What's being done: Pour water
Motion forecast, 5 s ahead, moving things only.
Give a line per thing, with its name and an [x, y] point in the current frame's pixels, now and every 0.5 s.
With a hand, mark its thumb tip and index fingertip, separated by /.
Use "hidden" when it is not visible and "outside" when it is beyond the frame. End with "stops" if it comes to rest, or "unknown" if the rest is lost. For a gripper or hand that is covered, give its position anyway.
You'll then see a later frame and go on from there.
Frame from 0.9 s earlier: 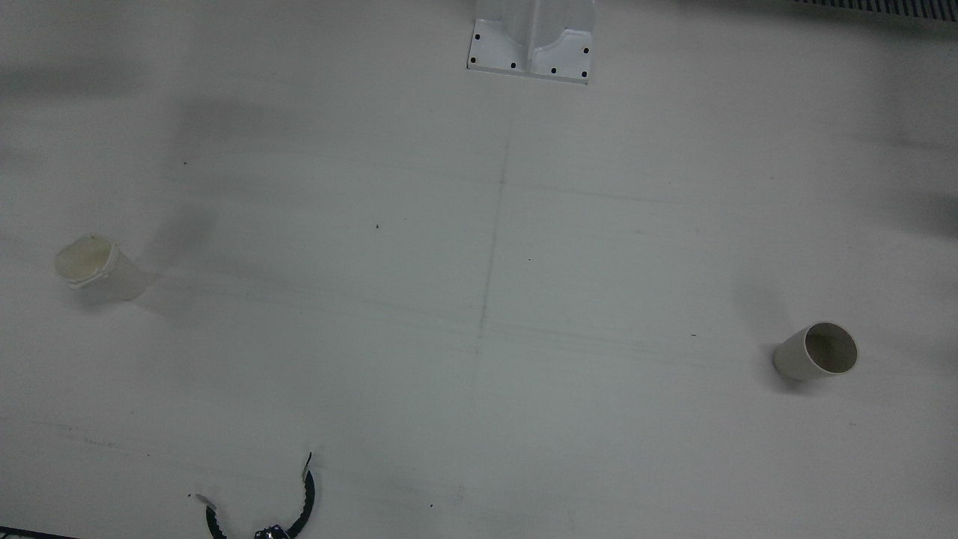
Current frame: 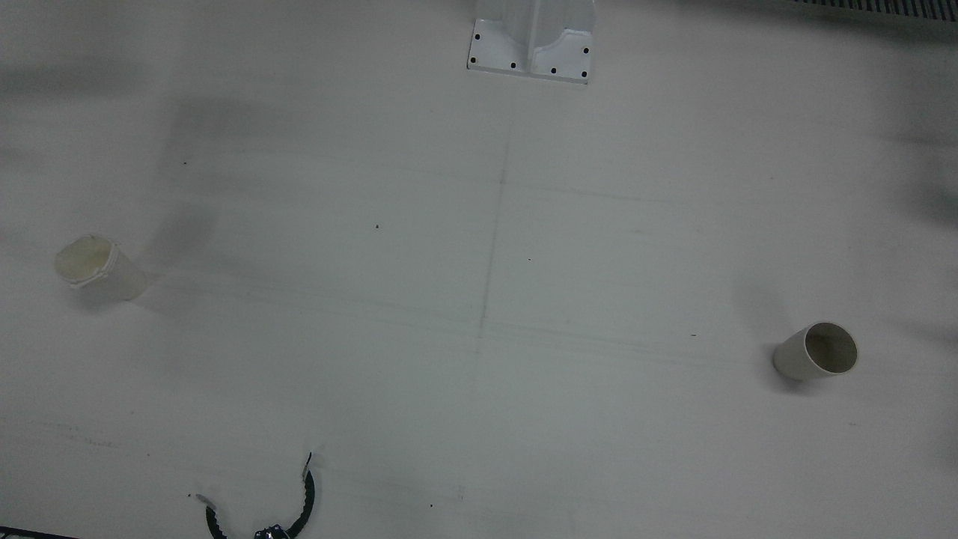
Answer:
gray-beige cup: [816, 352] [816, 352] [816, 352] [816, 352] [816, 352] [816, 352] [815, 351] [813, 348] [810, 340] [808, 331] [810, 326]
right robot hand: outside outside [895, 290]/[928, 431] [851, 289]/[869, 425] [830, 293]/[843, 421] [809, 297]/[817, 417] [789, 302]/[797, 406] [775, 306]/[798, 371] [770, 307]/[794, 357] [766, 308]/[789, 350] [767, 307]/[791, 346]

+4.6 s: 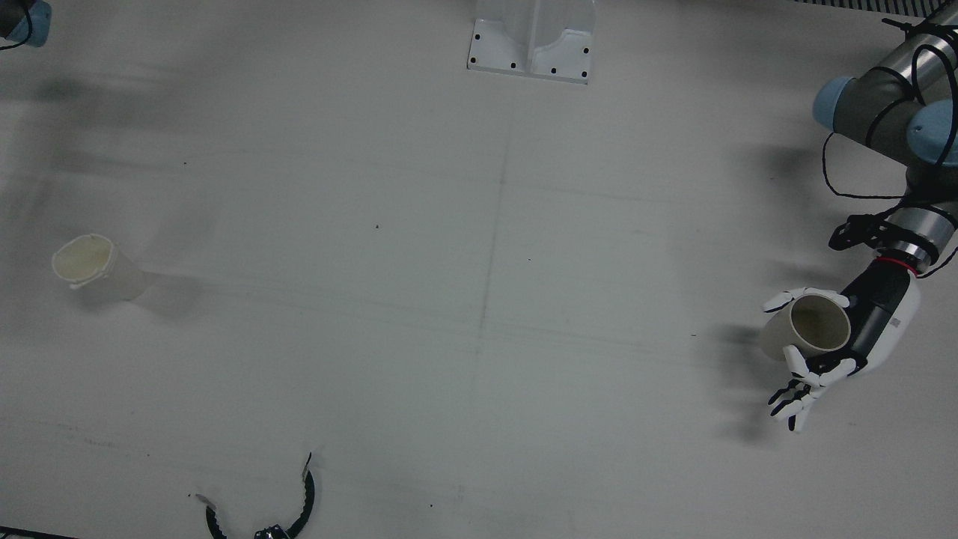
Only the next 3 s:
white paper cup: [99, 269] [99, 269] [99, 269] [98, 266] [97, 260] [96, 255] [46, 236]
gray-beige cup: [807, 328] [811, 326] [815, 324] [820, 322] [826, 319] [832, 317] [787, 312]
left robot hand: outside outside [100, 219]/[42, 295] [107, 228]/[59, 298] [118, 242]/[84, 302] [128, 256]/[108, 306] [88, 256]/[70, 304]
right robot hand: [765, 308]/[787, 347] [768, 306]/[793, 346] [771, 305]/[798, 345] [777, 302]/[804, 343] [783, 300]/[811, 341] [790, 297]/[818, 339] [746, 291]/[770, 334]

